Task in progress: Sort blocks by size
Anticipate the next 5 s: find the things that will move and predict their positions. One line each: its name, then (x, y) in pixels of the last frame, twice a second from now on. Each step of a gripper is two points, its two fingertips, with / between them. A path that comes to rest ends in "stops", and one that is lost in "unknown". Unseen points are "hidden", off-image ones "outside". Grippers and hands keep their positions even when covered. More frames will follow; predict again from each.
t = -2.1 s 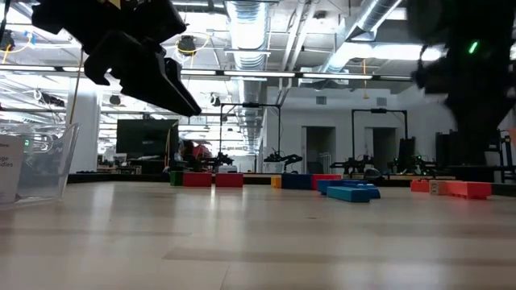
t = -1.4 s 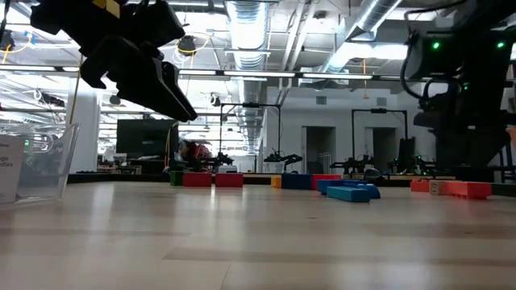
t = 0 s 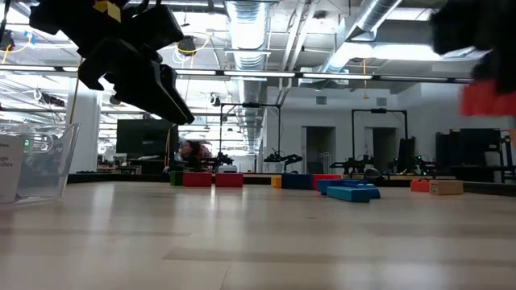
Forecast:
plain wooden block: (446, 188) (446, 188) (446, 188) (446, 188) (446, 188) (450, 179) (465, 143) hidden hidden hidden hidden
robot's right gripper: (497, 98)/(492, 116) outside (488, 96)/(495, 101) (447, 152)/(433, 147) (458, 180)/(440, 175) (458, 192)/(449, 190) (474, 133)/(472, 136) outside (513, 106)/outside (415, 127)/(422, 125) (396, 157)/(405, 153)

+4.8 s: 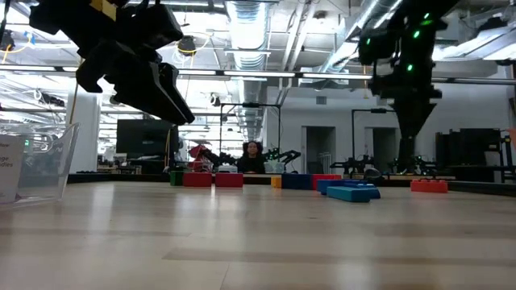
red wedge block: (197, 180) (197, 180) (197, 180) (197, 180) (197, 180) (197, 180) (197, 180) (197, 180) (197, 180) (197, 180) (201, 167)
robot's left gripper: (192, 119)/(184, 122) (191, 120)/(183, 122) (189, 122)/(181, 125) (187, 124)/(179, 127) (183, 127)/(176, 129) (189, 117)/(182, 118) (201, 109)/(196, 110) (223, 103)/(220, 104) (201, 145)/(202, 149) (203, 160)/(205, 163) (199, 182)/(201, 186)
robot's right gripper: (404, 138)/(413, 136) (348, 171)/(355, 168) (332, 188)/(339, 184) (332, 191)/(335, 189) (423, 143)/(422, 143) outside outside (367, 109)/(372, 108) (290, 108)/(299, 110) (283, 122)/(291, 122) (284, 121)/(291, 120)

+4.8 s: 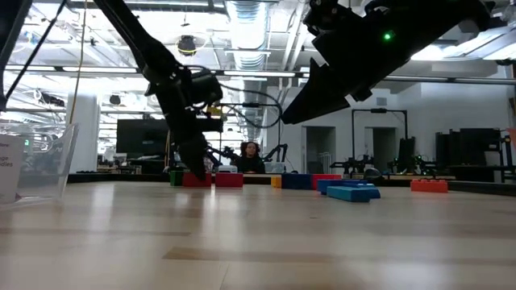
red wedge block: (197, 180) (208, 149) (219, 119) (230, 89) (239, 76) hidden hidden (124, 179) (94, 185) (93, 186) (99, 186)
robot's left gripper: (202, 175)/(203, 179) (201, 184)/(201, 185) (216, 133)/(215, 134) (235, 96)/(233, 95) (245, 82)/(242, 81) (247, 80)/(244, 79) (240, 94)/(231, 95) (198, 130)/(185, 133) (143, 149)/(123, 150) (139, 154)/(114, 153) (118, 185)/(91, 184)
robot's right gripper: (284, 121)/(291, 120) (284, 121)/(292, 121) (267, 98)/(274, 97) (248, 69)/(258, 69) (247, 70)/(258, 69) (249, 70)/(255, 70) (254, 78)/(259, 77) (271, 99)/(275, 99) (274, 103)/(279, 104) stops

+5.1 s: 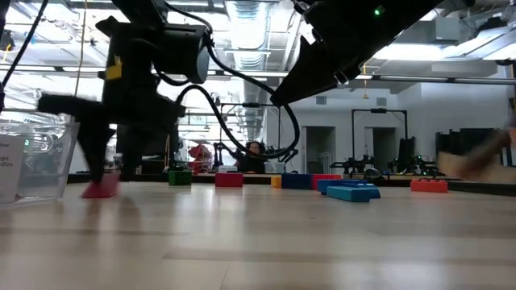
red wedge block: (101, 186) (159, 185) (158, 186) (158, 186) (161, 185) (195, 152) (224, 98) (231, 63) (231, 55) (274, 71) hidden
robot's left gripper: (125, 183)/(99, 184) (174, 165)/(153, 171) (168, 167)/(143, 170) (164, 182)/(137, 187) (161, 186)/(144, 189) (184, 164)/(173, 166) (219, 105)/(209, 94) (228, 80)/(215, 66) (232, 68)/(219, 52) (225, 87)/(210, 65) (202, 102)/(190, 90)
robot's right gripper: (273, 102)/(278, 103) (289, 81)/(291, 83) (329, 38)/(329, 42) (328, 42)/(328, 47) (327, 42)/(328, 47) (373, 44)/(369, 49) (286, 51)/(283, 44) (237, 67)/(233, 47) (226, 61)/(225, 52) (268, 70)/(266, 65) (491, 65)/(482, 71)

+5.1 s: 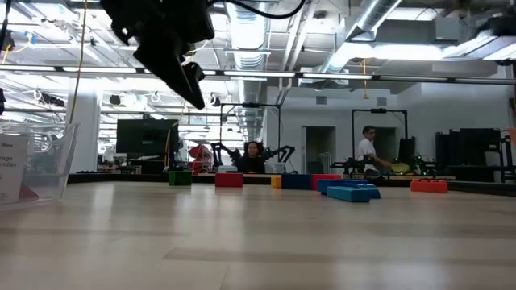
blue rectangular block: (341, 188) (341, 188) (341, 188) (341, 188) (341, 188) (347, 188) (351, 188) (352, 184) (352, 182) (351, 167) (349, 136)
blue rounded studded brick: (362, 192) (362, 192) (362, 192) (362, 192) (362, 192) (368, 192) (372, 192) stops
robot's left gripper: (201, 106)/(188, 94) (200, 123)/(189, 117) (203, 113)/(194, 107) (194, 120)/(183, 116) (187, 134)/(175, 132) (168, 100)/(159, 96) (159, 99)/(149, 95) stops
robot's right gripper: outside outside (461, 92)/(460, 93) (349, 134)/(349, 131) (324, 170)/(316, 163) (341, 181)/(328, 176) (346, 168)/(332, 164) (348, 188)/(335, 183) (347, 191)/(338, 187) (347, 167)/(342, 165) (335, 127)/(333, 127)

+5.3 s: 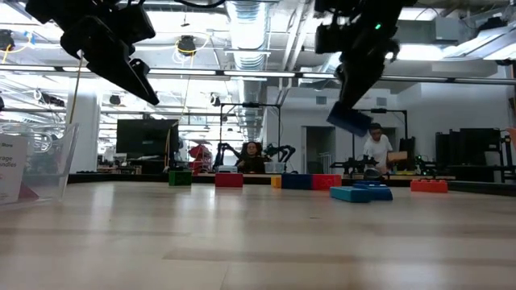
blue rectangular block: (349, 119) (435, 92) (502, 86) hidden hidden hidden hidden hidden hidden hidden hidden
blue rounded studded brick: (373, 192) (373, 192) (373, 192) (373, 192) (373, 192) (373, 192) (373, 192) (371, 192) (368, 192) (366, 191) (361, 190)
robot's left gripper: (157, 102)/(147, 97) (156, 104)/(146, 98) (155, 104)/(145, 99) (153, 106)/(143, 100) (153, 106)/(144, 100) (153, 106)/(144, 100) (146, 111)/(136, 105) (145, 112)/(135, 106) stops
robot's right gripper: (340, 113)/(338, 115) (433, 81)/(424, 88) outside/(509, 84) outside outside (389, 132)/(381, 128) (379, 186)/(374, 179) (364, 186)/(373, 183) (366, 199)/(370, 195) (377, 184)/(375, 182) (376, 141)/(373, 142)

